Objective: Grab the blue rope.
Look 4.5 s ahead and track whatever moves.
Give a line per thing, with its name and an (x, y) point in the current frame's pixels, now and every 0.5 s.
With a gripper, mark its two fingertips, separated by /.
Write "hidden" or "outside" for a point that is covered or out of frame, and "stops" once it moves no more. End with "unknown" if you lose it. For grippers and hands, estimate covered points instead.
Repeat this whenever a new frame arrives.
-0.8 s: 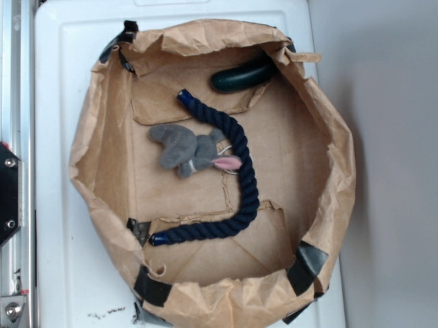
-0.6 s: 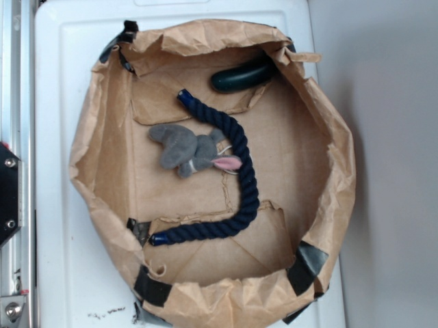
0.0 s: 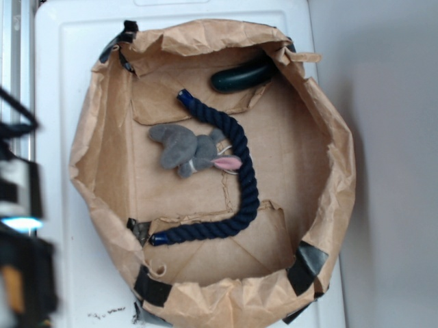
grey plush bunny: (190, 149) (190, 149) hidden hidden hidden hidden hidden (185, 152) stops
black robot gripper: outside (135, 191)/(131, 293) (177, 154)/(172, 253) (186, 151)/(182, 250) (193, 141)/(189, 236) (210, 134)/(208, 221) (206, 154)/(205, 237) (195, 180)/(194, 260) (190, 196)/(180, 260) (197, 215)/(191, 246)

